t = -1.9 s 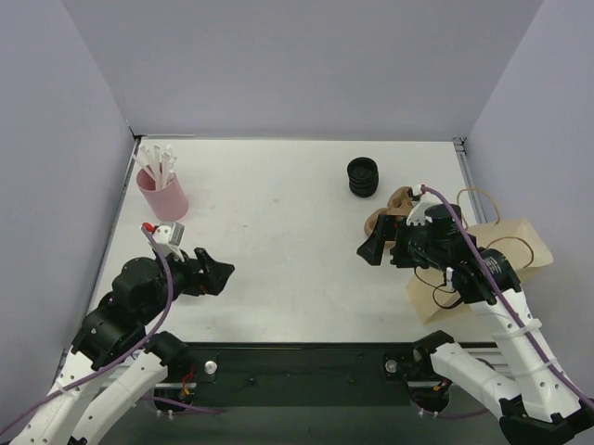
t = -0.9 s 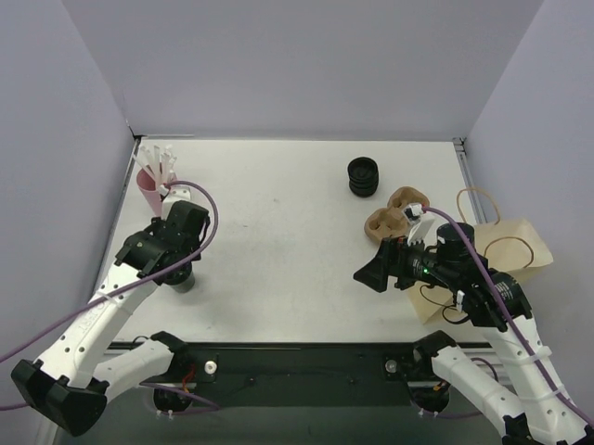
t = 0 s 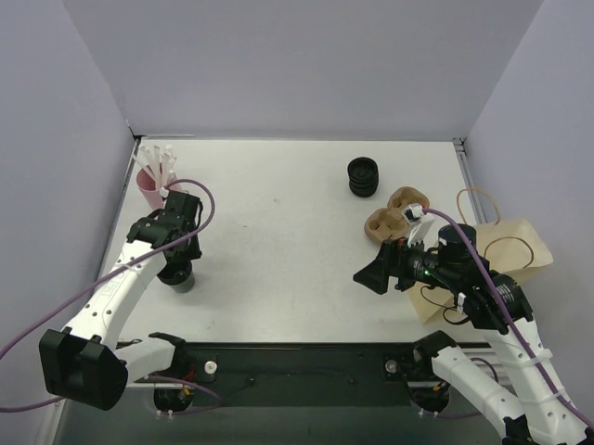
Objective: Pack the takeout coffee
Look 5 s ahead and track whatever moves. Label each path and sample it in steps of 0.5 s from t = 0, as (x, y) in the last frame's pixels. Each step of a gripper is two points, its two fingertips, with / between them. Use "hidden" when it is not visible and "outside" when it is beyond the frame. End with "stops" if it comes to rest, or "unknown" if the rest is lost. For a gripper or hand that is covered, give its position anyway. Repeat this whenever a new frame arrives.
dark translucent coffee cup: (178, 274) (178, 274) (176, 273) (177, 265) (176, 259) (168, 238) (222, 241) (265, 253) (272, 258) (282, 259) (282, 259)
stack of dark cups: (180, 277) (180, 277) (178, 274) (184, 270) (184, 267) (185, 265) (188, 265) (189, 265) hidden (189, 265) hidden
robot's left gripper: (180, 258)/(192, 256) (184, 258)/(190, 257) (187, 258)/(187, 258) (186, 253)/(186, 253) (180, 248)/(180, 248) (172, 225)/(173, 225) (229, 215)/(230, 215) (277, 243)/(278, 243) (286, 250)/(288, 251) (268, 218)/(296, 224) (228, 246)/(259, 260)
robot's right gripper: (356, 276)/(374, 269) (356, 276)/(374, 269) (355, 277)/(374, 270) (355, 277)/(374, 270) (355, 277)/(374, 270) (355, 275)/(374, 268) (360, 269)/(380, 263) (367, 266)/(389, 261) (369, 265)/(390, 260) (371, 253)/(394, 249) (357, 184)/(380, 182)

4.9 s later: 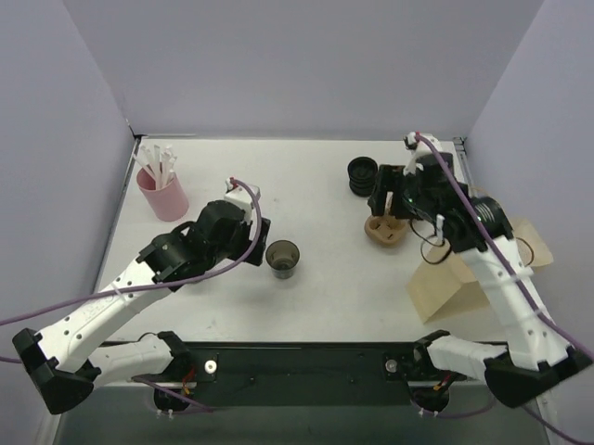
black cup lid: (363, 169) (363, 169) (363, 169) (363, 169) (363, 169) (363, 169) (351, 178) (317, 213) (293, 244) stops
robot's left gripper: (231, 234)/(264, 245) (224, 241)/(255, 257) (229, 242)/(258, 261) (225, 241)/(254, 259) (225, 240)/(254, 258) (227, 240)/(256, 259) (225, 239)/(254, 257) (218, 252)/(244, 265) (250, 264)/(262, 271) (260, 245)/(270, 257) (270, 235)/(279, 246)
robot's right gripper: (370, 203)/(394, 202) (337, 171)/(356, 165) (342, 174)/(355, 168) (345, 175)/(354, 170) (348, 175)/(354, 173) (349, 174)/(350, 173) (344, 163)/(346, 162) (301, 222)/(302, 222) (295, 245)/(295, 245) stops

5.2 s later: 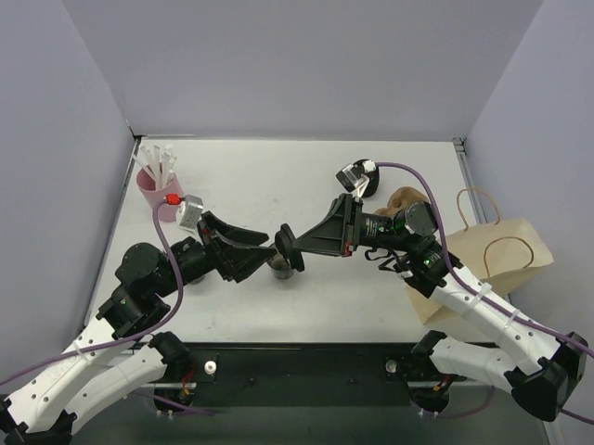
black cup lid: (290, 248) (290, 250) (289, 252) (281, 253) (273, 255) (276, 254) (279, 253) stops
robot's left gripper: (268, 234)/(276, 247) (273, 234)/(281, 245) (280, 243)/(280, 243) (242, 246)/(242, 246) (257, 253)/(257, 253) (266, 246)/(266, 246) (266, 250)/(266, 250) (265, 250)/(271, 251) (257, 243)/(276, 244) (247, 248)/(267, 247) (253, 251)/(271, 250)
robot's right gripper: (293, 246)/(293, 246) (293, 248)/(293, 248) (294, 250)/(291, 251) (323, 247)/(338, 245) (339, 258)/(363, 253) (338, 261)/(363, 255) (338, 262)/(363, 255) (338, 262)/(364, 254) (327, 256)/(352, 250) (295, 243)/(316, 241) (287, 249)/(303, 248)

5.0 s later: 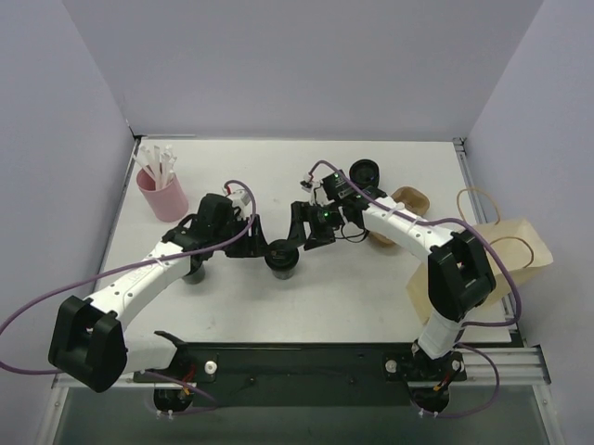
robot's left gripper: (254, 251)/(271, 251) (257, 253)/(272, 252) (264, 251)/(275, 250) (269, 248)/(278, 247) (269, 248)/(278, 247) (270, 246)/(279, 245) (267, 246)/(280, 245) (264, 248)/(279, 245) (270, 250)/(282, 247) (274, 245)/(284, 244) (277, 243)/(286, 243)
robot's right gripper: (287, 248)/(303, 248) (290, 250)/(295, 250) (290, 250)/(295, 250) (293, 248)/(298, 249) (294, 249)/(297, 250) (294, 248)/(299, 250) (294, 248)/(298, 250) (292, 247)/(297, 250) (290, 247)/(295, 250) (294, 246)/(303, 251) (303, 237)/(309, 240)

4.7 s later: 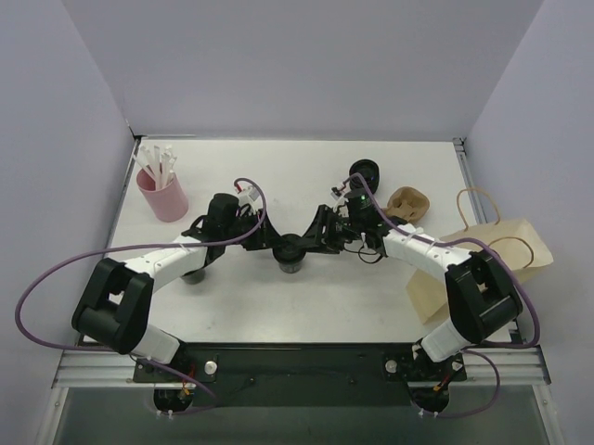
robot's right gripper: (299, 245)/(306, 248) (303, 238)/(308, 241) (303, 242)/(306, 243) (305, 244)/(307, 245) (305, 246)/(307, 247) (305, 239)/(310, 242) (302, 252)/(307, 254) (303, 254)/(308, 256) (305, 257)/(307, 258) (303, 256)/(305, 257) (308, 249)/(311, 252)

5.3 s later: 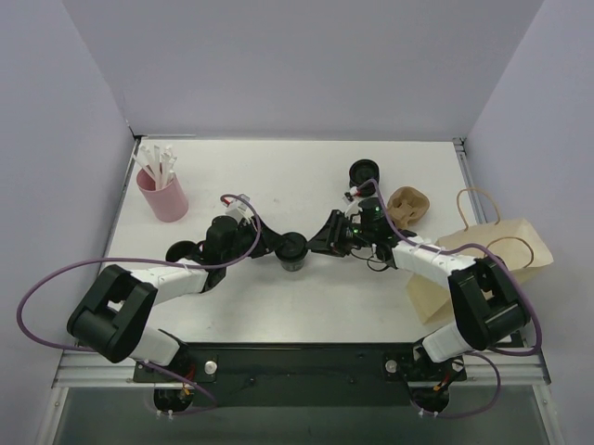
robot's right gripper: (307, 247)/(311, 249) (306, 249)/(307, 250) (308, 249)/(309, 250) (307, 247)/(309, 249) (309, 241)/(312, 244) (313, 231)/(316, 234) (310, 238)/(311, 239) (311, 240)/(311, 241) (311, 237)/(314, 240) (309, 240)/(318, 246) (304, 244)/(313, 250)

